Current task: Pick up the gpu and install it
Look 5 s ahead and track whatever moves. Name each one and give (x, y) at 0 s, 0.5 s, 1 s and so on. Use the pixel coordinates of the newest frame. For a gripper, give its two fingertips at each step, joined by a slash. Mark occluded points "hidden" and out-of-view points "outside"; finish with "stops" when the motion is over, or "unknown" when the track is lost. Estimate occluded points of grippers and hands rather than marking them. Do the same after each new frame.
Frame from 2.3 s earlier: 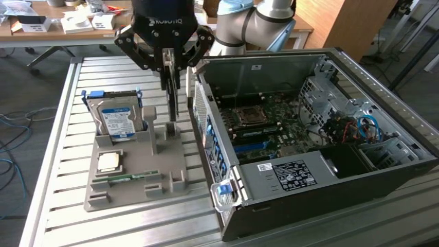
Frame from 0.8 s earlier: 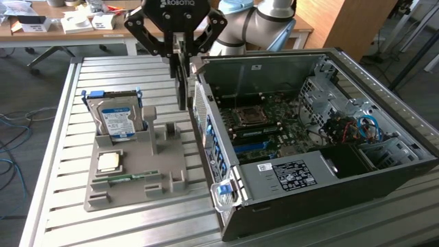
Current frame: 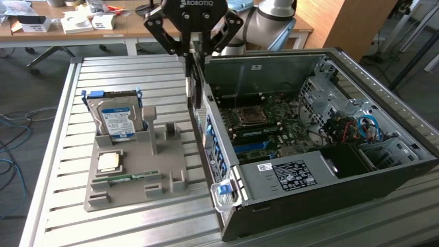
graphics card: (197, 73) (210, 73) (223, 72) (234, 71) (246, 71) (257, 70) (267, 69) (276, 68) (286, 67) (293, 66) (298, 65)
gripper: (199, 74)/(189, 75) (211, 73)/(201, 74) (224, 72)/(214, 73) (236, 71)/(227, 71) (248, 69)/(239, 70) (260, 68)/(251, 69) (272, 67)/(263, 68) (282, 66)/(274, 67) (293, 65)/(284, 66) (300, 64)/(292, 65) (304, 64)/(296, 65)

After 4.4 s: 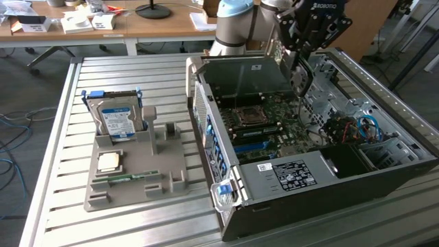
graphics card: (292, 66) (297, 65) (301, 64) (305, 63) (305, 64) (305, 66) (303, 69) (302, 71) stops
gripper: (299, 65)/(291, 65) (303, 64)/(295, 65) (307, 64)/(299, 64) (312, 63)/(304, 64) (312, 63)/(304, 64) (310, 67)/(303, 67) (309, 71)/(302, 71) (308, 74)/(300, 75) stops

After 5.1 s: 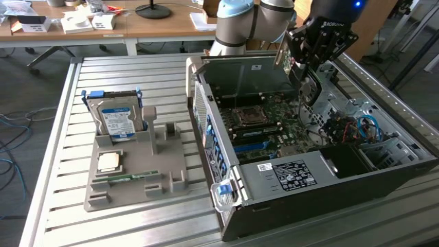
graphics card: (300, 73) (299, 73) (298, 73) (297, 73) (296, 73) (294, 73) (293, 73) (292, 73) (291, 73) stops

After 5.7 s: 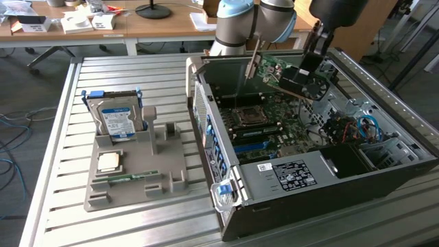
graphics card: (287, 75) (286, 76) (286, 77) (285, 78) (285, 79) (285, 80) (285, 82) (285, 83) (284, 85) (283, 86) (282, 88)
gripper: (300, 75)/(299, 80) (300, 76)/(299, 81) (299, 76)/(299, 81) (299, 77)/(300, 82) (298, 77)/(300, 82) (298, 78)/(300, 83) (297, 78)/(300, 83) (297, 78)/(300, 84) (296, 79)/(300, 84) (295, 81)/(299, 86) (294, 83)/(298, 88)

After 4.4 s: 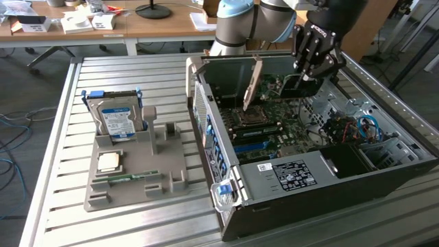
graphics card: (283, 86) (282, 87) (281, 89) (279, 92) (278, 94) (276, 97) (273, 100) (272, 103) (270, 105) (270, 106) (268, 108)
gripper: (296, 80)/(300, 86) (294, 83)/(298, 88) (292, 84)/(296, 89) (291, 86)/(295, 91) (289, 88)/(293, 94) (287, 92)/(291, 97) (286, 95)/(289, 100) (284, 98)/(287, 103) (282, 100)/(285, 105) stops

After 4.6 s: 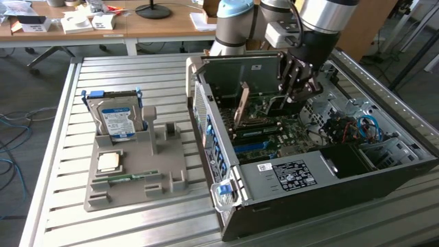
graphics card: (270, 106) (268, 108) (267, 110) (265, 112) (264, 113) (263, 115) (262, 116) (261, 118) (260, 120) stops
gripper: (281, 100)/(285, 105) (281, 101)/(284, 107) (279, 104)/(282, 109) (277, 106)/(280, 112) (276, 108)/(279, 113) (276, 108)/(279, 113) (275, 110)/(278, 115) (274, 111)/(277, 116) (273, 113)/(276, 118) stops

